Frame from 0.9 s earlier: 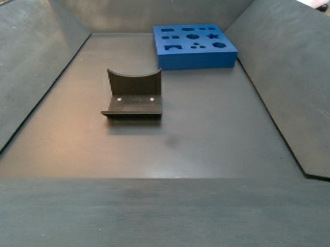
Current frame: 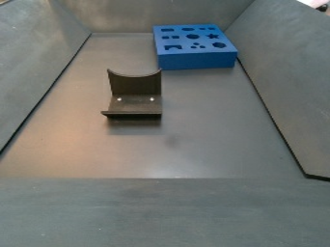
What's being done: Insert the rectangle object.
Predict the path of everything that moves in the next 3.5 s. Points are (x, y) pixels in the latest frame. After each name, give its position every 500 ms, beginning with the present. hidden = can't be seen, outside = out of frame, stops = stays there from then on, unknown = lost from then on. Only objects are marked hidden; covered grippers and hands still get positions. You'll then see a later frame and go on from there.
light blue rectangular peg: hidden hidden (169, 1) (162, 4) (163, 10) (164, 12) (166, 13) (167, 14)

